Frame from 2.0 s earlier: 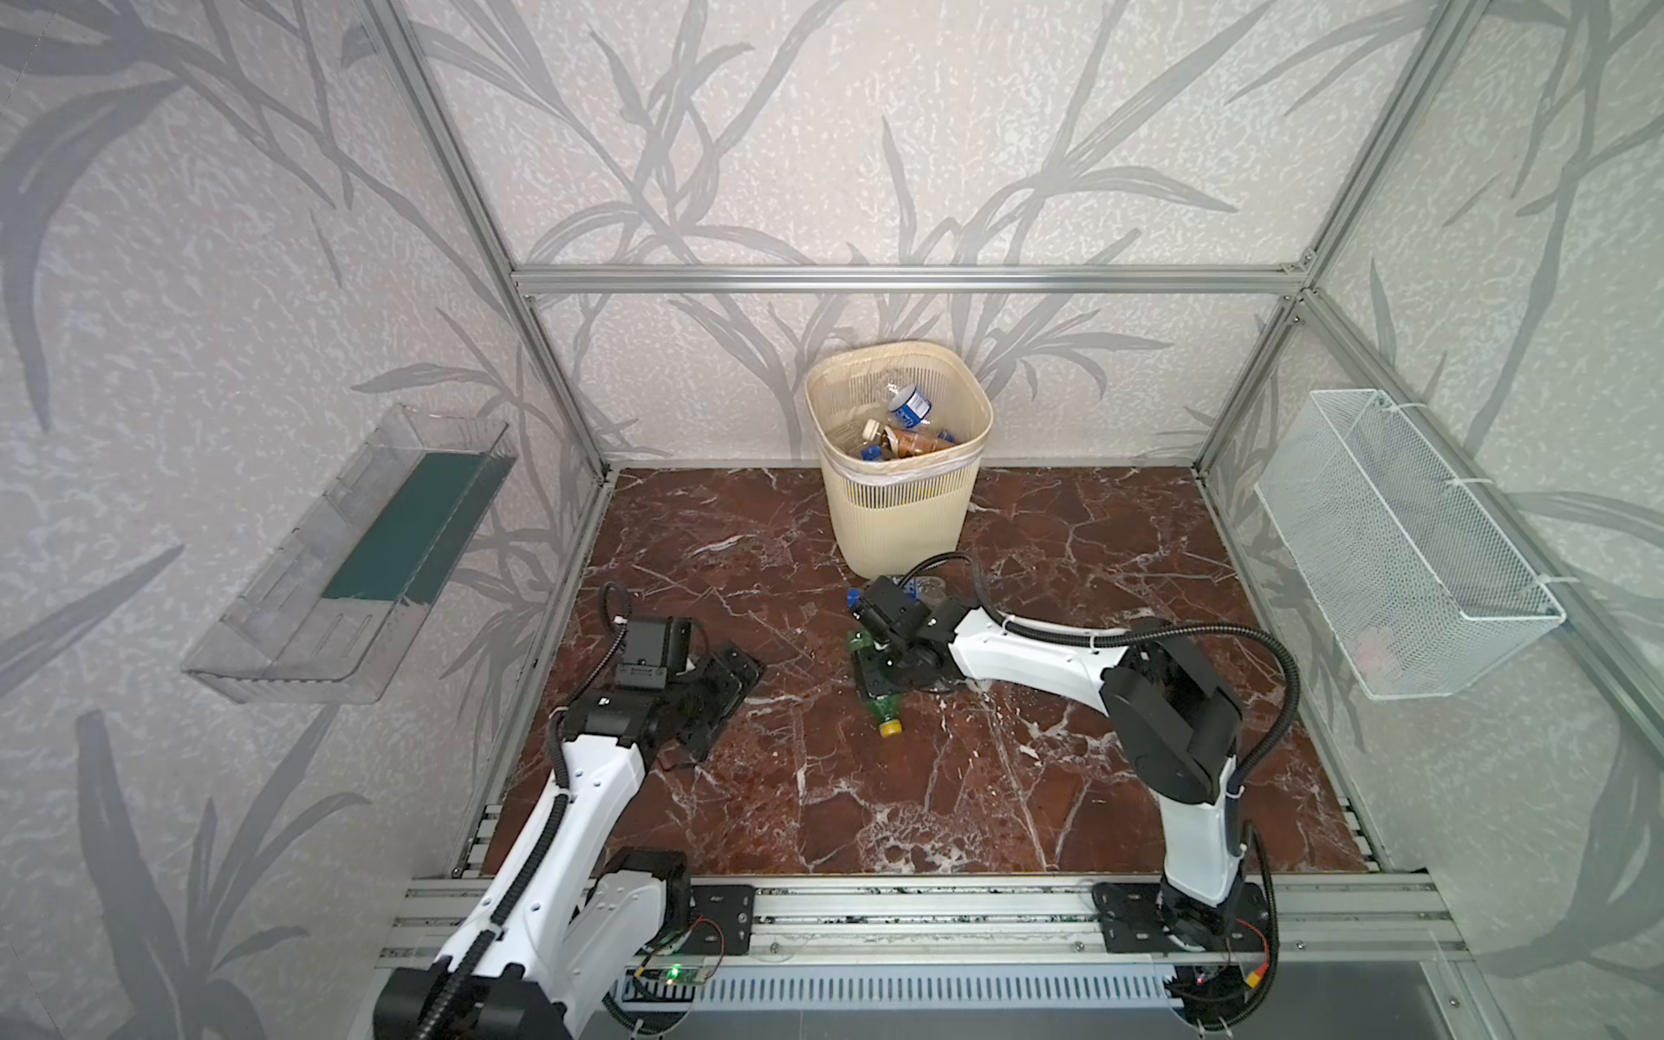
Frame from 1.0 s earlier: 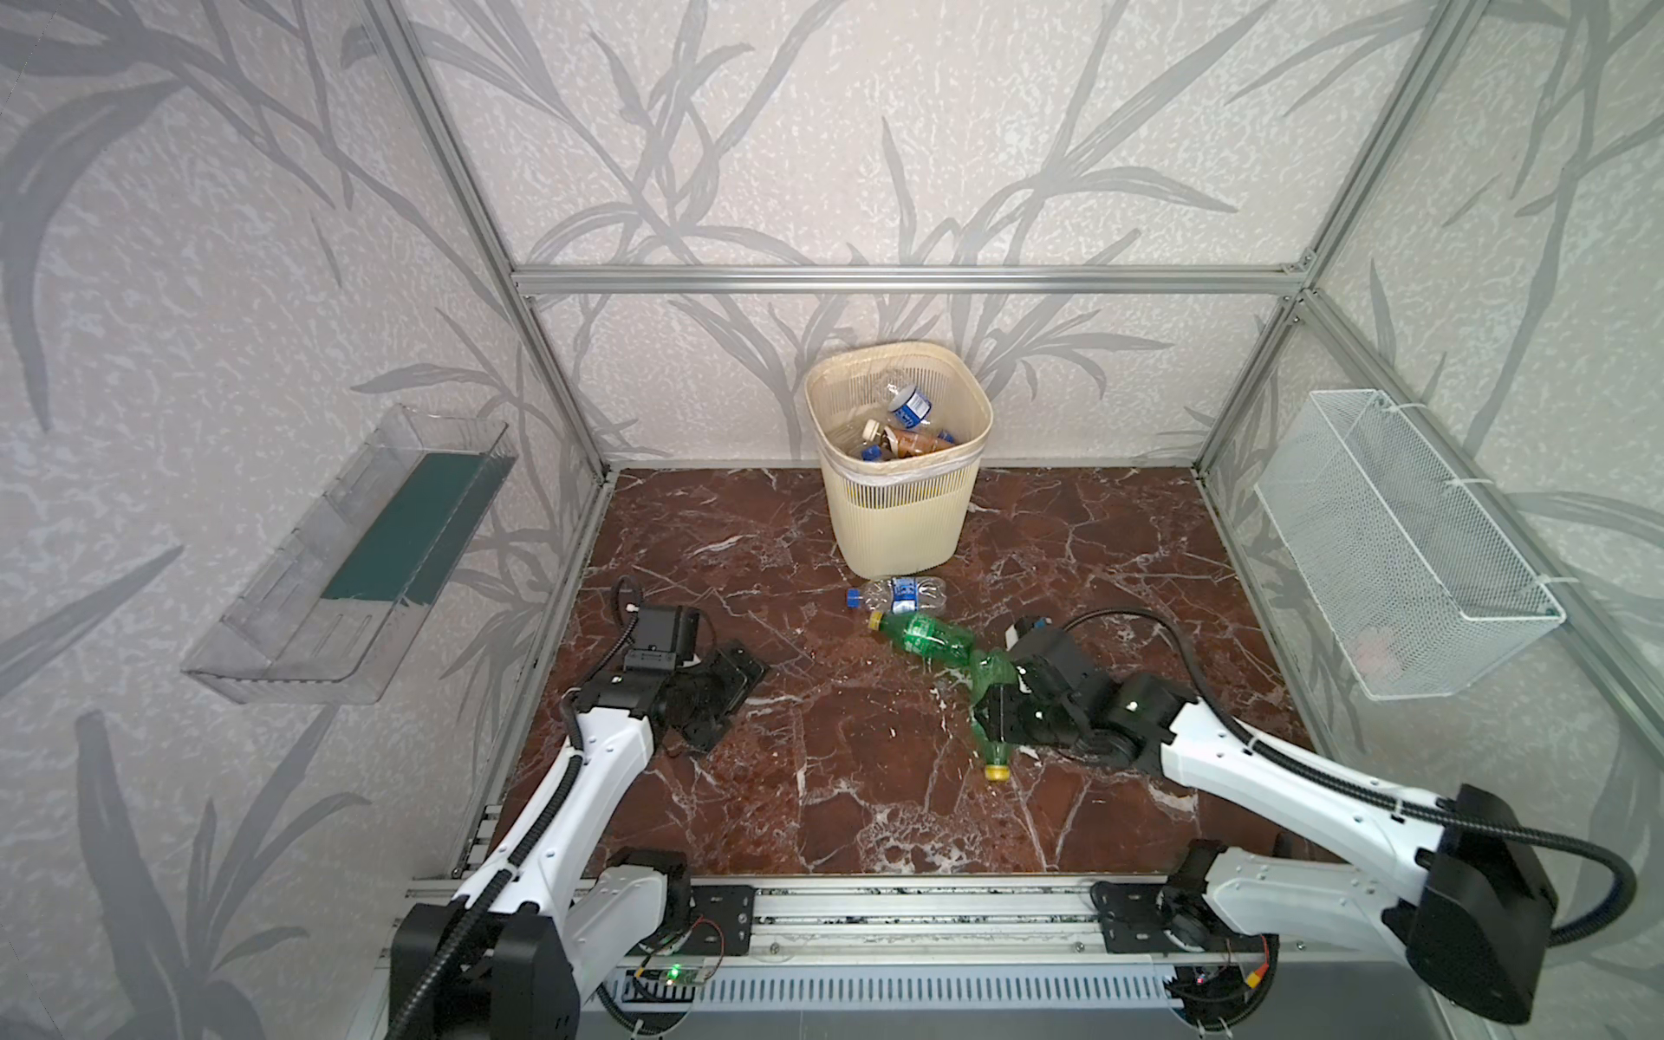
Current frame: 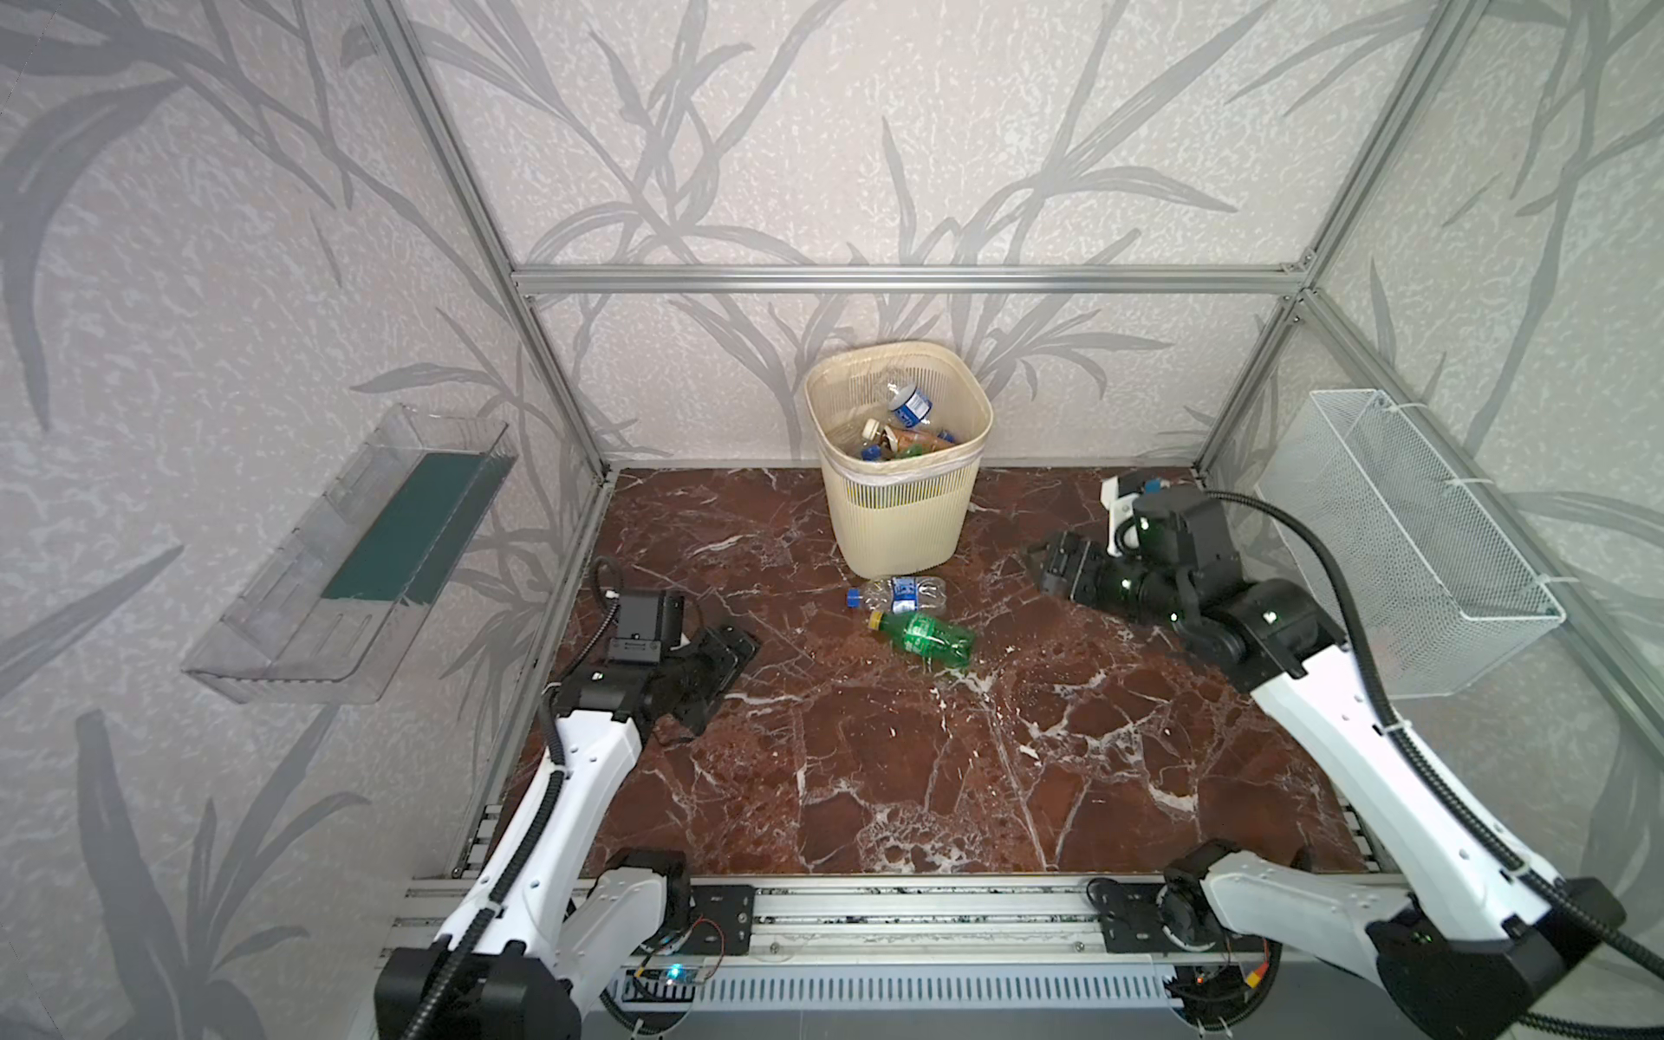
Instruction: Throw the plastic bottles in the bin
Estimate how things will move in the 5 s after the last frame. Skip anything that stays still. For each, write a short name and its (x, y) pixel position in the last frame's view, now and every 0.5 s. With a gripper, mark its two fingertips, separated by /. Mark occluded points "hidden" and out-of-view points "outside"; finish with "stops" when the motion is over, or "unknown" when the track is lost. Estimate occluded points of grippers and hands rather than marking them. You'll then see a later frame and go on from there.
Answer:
green bottle with yellow cap: (926, 637) (926, 637) (926, 637) (926, 637) (925, 641) (907, 655) (911, 659) (924, 670) (982, 712) (1013, 740) (1022, 749)
robot's right gripper: (1022, 553)/(1077, 573) (1004, 641)/(1052, 657) (964, 633)/(1010, 635) (924, 627)/(966, 611) (906, 647)/(947, 624) (898, 682)/(933, 656) (882, 657)/(923, 631) (898, 668)/(925, 652) (966, 716)/(996, 705) (1004, 748)/(1042, 745) (999, 752)/(1044, 748)

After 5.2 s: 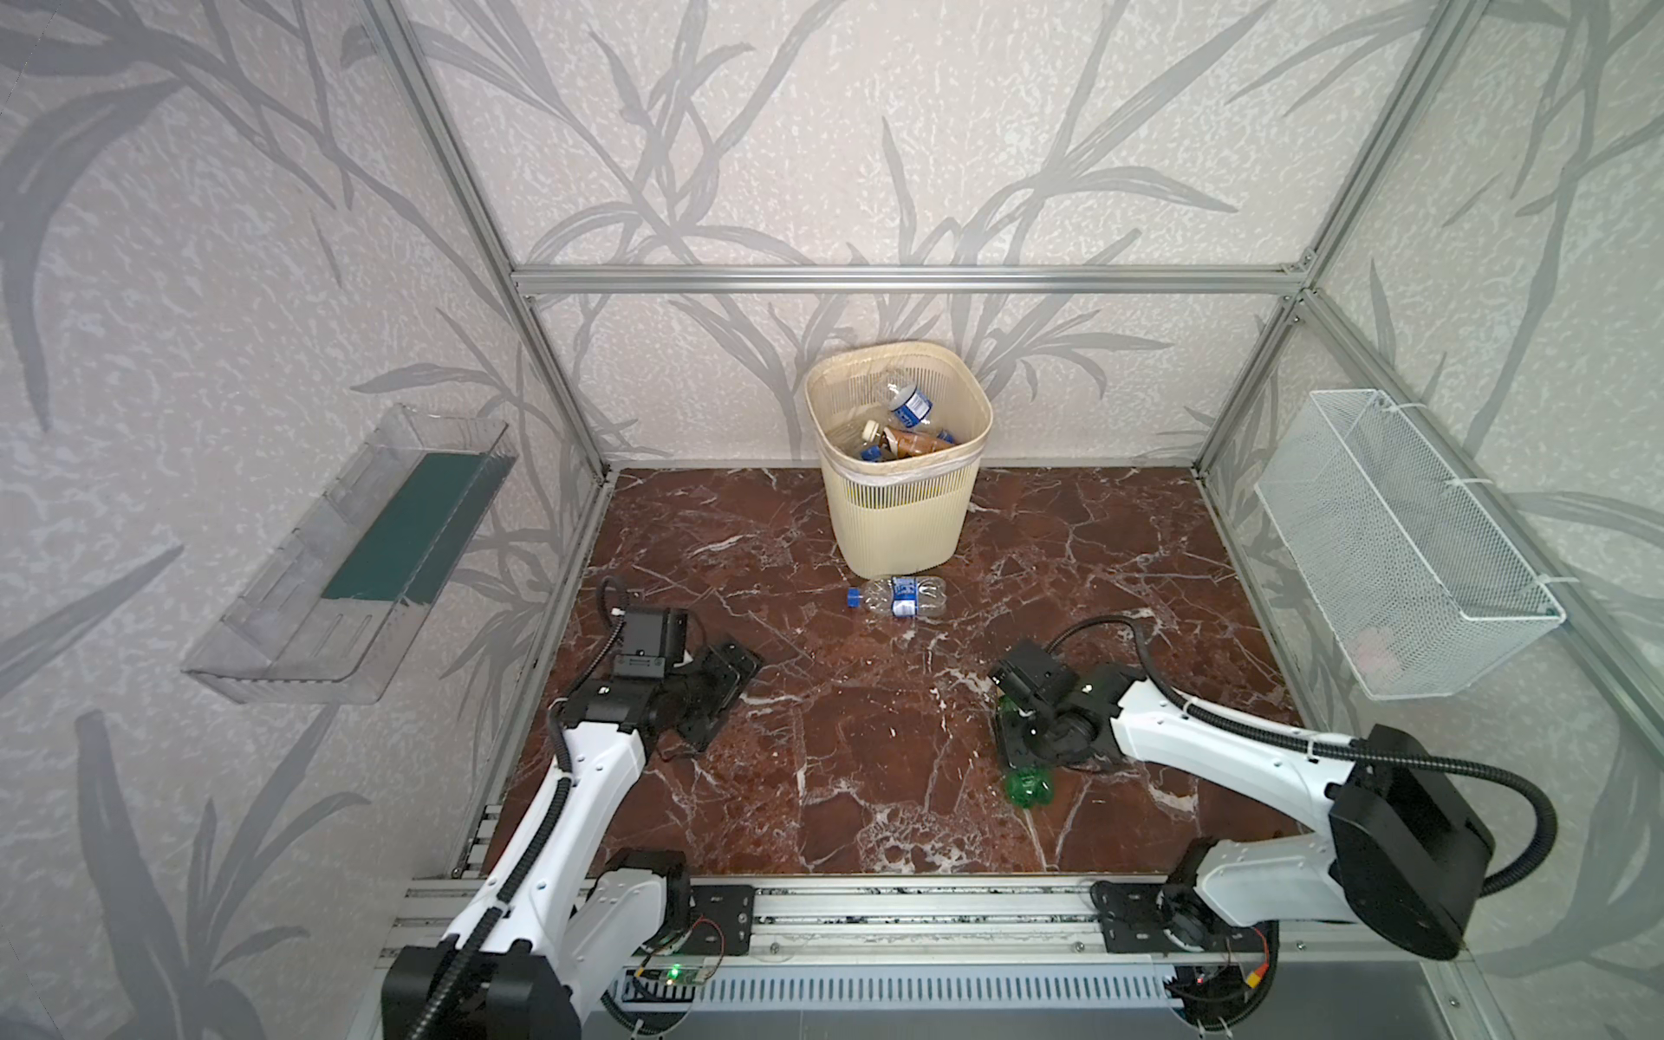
green bottle with yellow cap: (1022, 749) (1020, 741) (1017, 672) (957, 512) (881, 417) (892, 436) (889, 451) stops
robot's right gripper: (999, 752)/(1043, 748) (1003, 749)/(1040, 746) (1012, 702)/(1044, 708) (958, 349)/(1004, 365) (1018, 576)/(1074, 592) (979, 645)/(1021, 679) (943, 615)/(974, 656) (916, 597)/(941, 643) (906, 584)/(927, 631) (904, 575)/(925, 622) (903, 573)/(924, 617)

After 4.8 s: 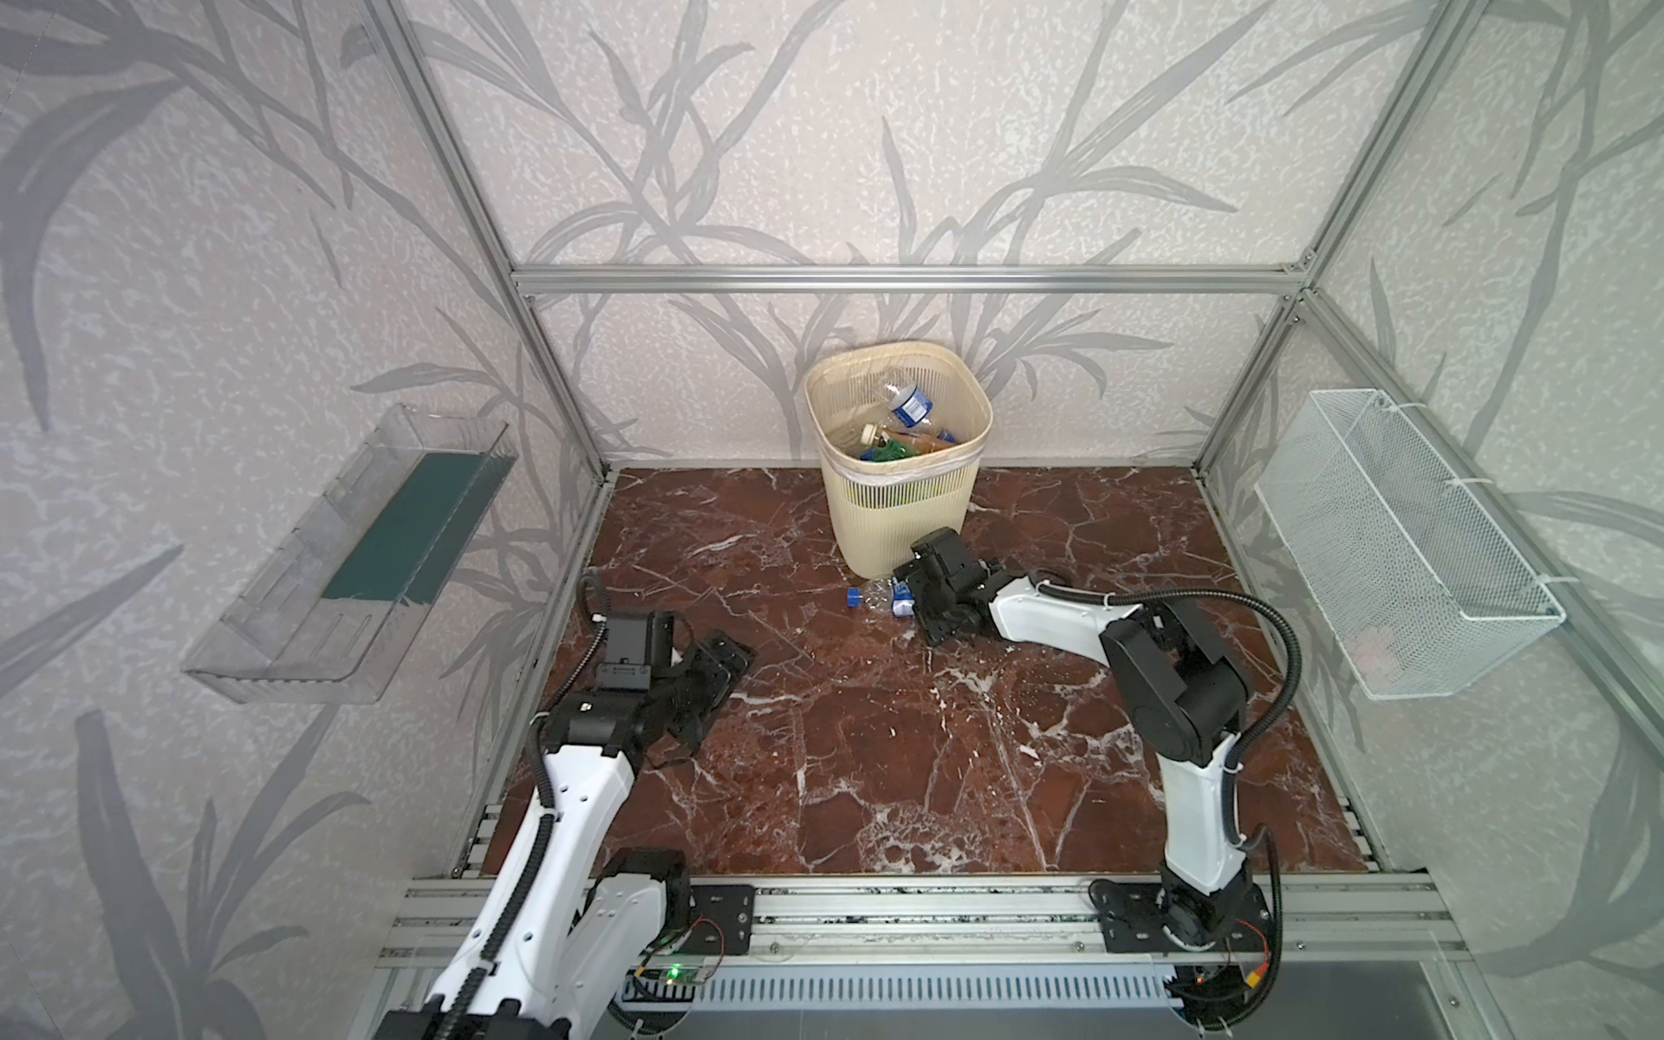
clear bottle with blue cap: (900, 595) (934, 635) (969, 675) (1004, 715) (1020, 749) (1024, 756) (1031, 754) (1037, 699) (977, 544) (879, 412) (874, 427)
robot's right gripper: (903, 572)/(924, 618) (913, 579)/(930, 615) (959, 615)/(978, 645) (980, 695)/(1012, 710) (1016, 729)/(1071, 740) (1016, 737)/(1055, 746) (1016, 746)/(1048, 756) (1028, 721)/(1054, 731) (991, 402)/(1025, 424) (980, 414)/(1044, 429) (1012, 487)/(1085, 485)

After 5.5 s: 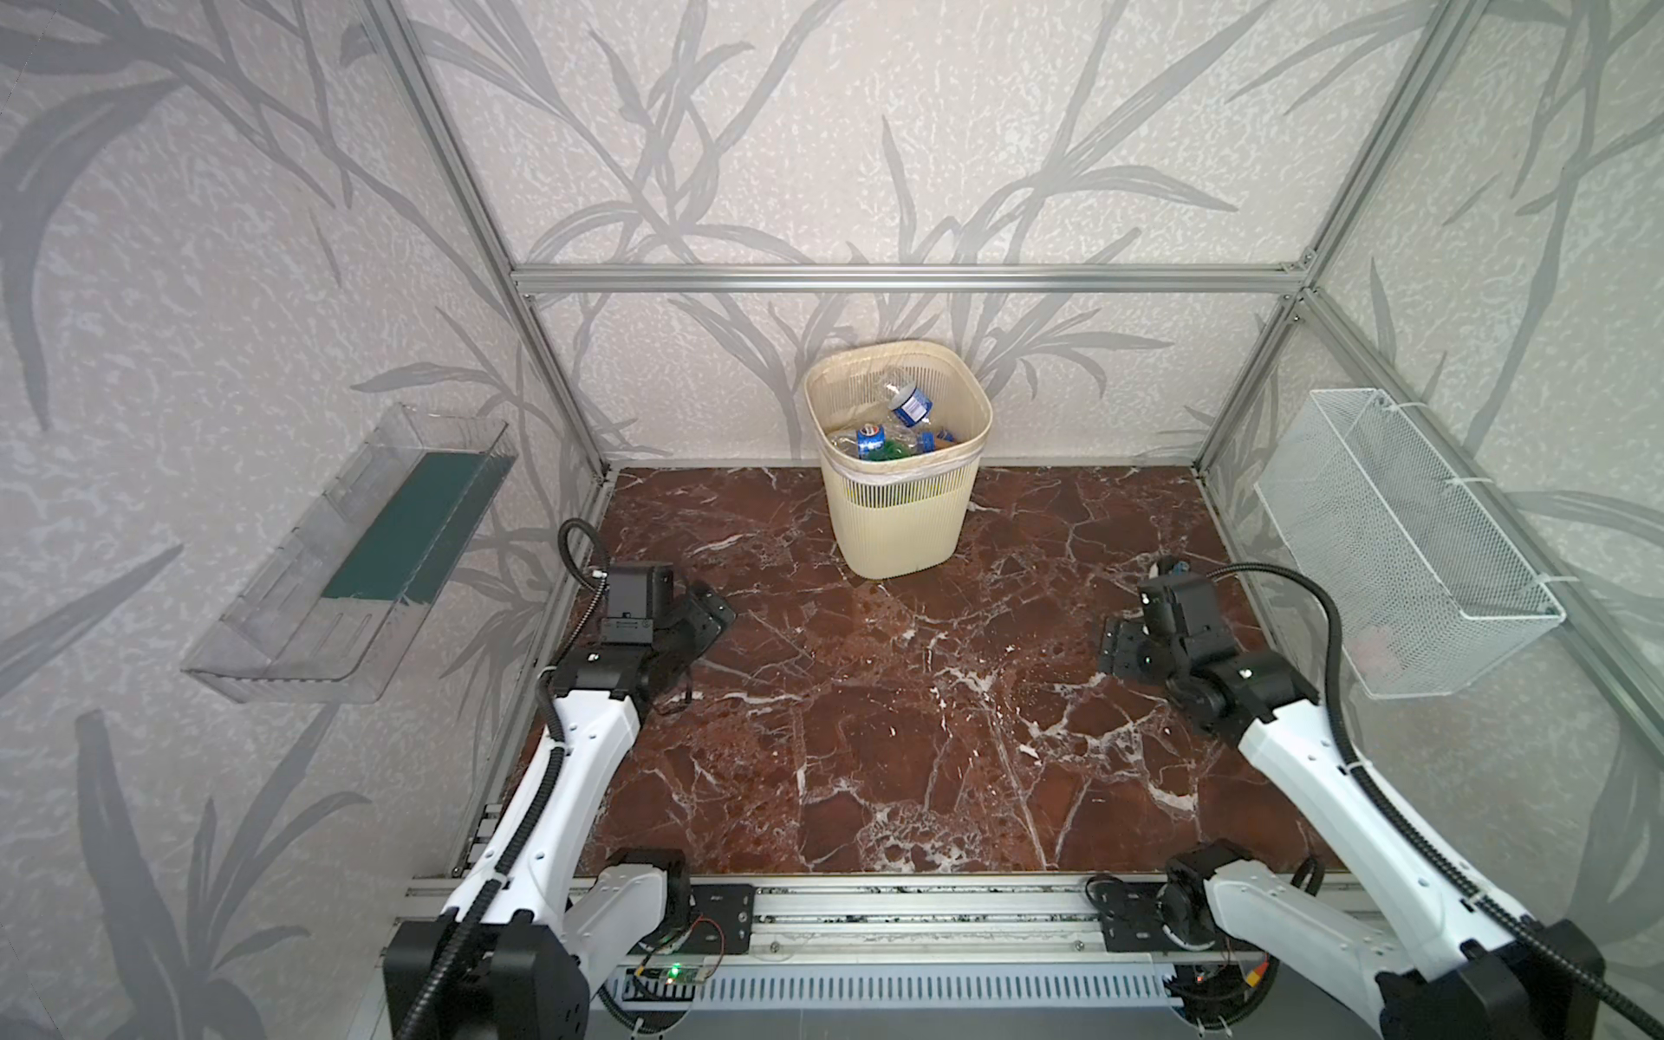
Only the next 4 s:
robot's left gripper: (679, 649)/(723, 601) (594, 641)/(651, 596) (610, 637)/(673, 608) (633, 616)/(697, 597) (634, 615)/(698, 597) (636, 614)/(700, 597) (643, 608)/(707, 594) (652, 604)/(716, 593) (657, 601)/(721, 593)
robot's right gripper: (1106, 635)/(1168, 647) (1103, 619)/(1156, 625) (1084, 599)/(1134, 599) (1073, 604)/(1135, 603) stops

